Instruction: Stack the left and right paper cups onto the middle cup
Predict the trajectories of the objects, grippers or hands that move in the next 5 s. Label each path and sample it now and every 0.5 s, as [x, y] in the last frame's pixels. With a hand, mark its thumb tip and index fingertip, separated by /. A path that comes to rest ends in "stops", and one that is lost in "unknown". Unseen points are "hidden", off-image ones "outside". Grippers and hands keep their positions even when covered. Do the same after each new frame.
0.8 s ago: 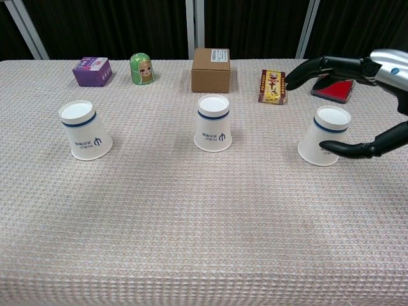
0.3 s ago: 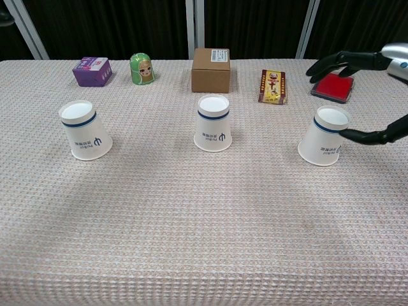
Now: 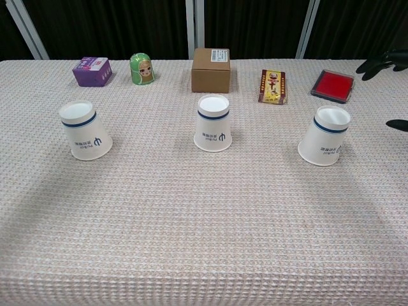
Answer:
white paper cup with blue stripe: [324, 136] [324, 136] [312, 105] [248, 78] [222, 86] [215, 115] stops
white paper cup with blue stripe: [86, 131] [86, 131] [86, 131] [86, 131] [86, 131] [86, 131] [86, 131] [86, 131] [87, 130] [114, 84] [194, 49]
left robot hand: outside outside outside outside outside outside [15, 136]/[40, 79] [47, 140]/[73, 93] [70, 136]/[91, 103] [100, 86]/[113, 53] [181, 49]/[196, 11]
right robot hand: [387, 124]/[358, 71] [360, 134]/[339, 99] [338, 101]/[319, 72] [270, 70]/[252, 43] [241, 77]/[227, 54] [233, 105]/[215, 76] [328, 69]/[337, 14] outside outside outside outside

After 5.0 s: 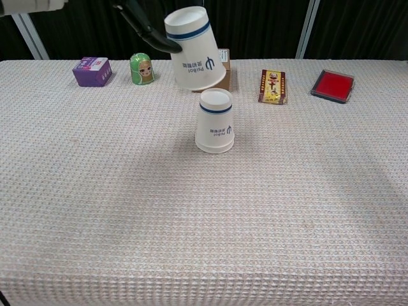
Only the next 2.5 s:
white paper cup with blue stripe: [194, 49] [221, 66] [219, 86] [217, 105] [215, 115] [215, 115]
left robot hand: [181, 49]/[196, 11] [213, 66]/[227, 32] [211, 86]/[229, 55] [187, 91]/[208, 53] [153, 80]/[175, 29] outside

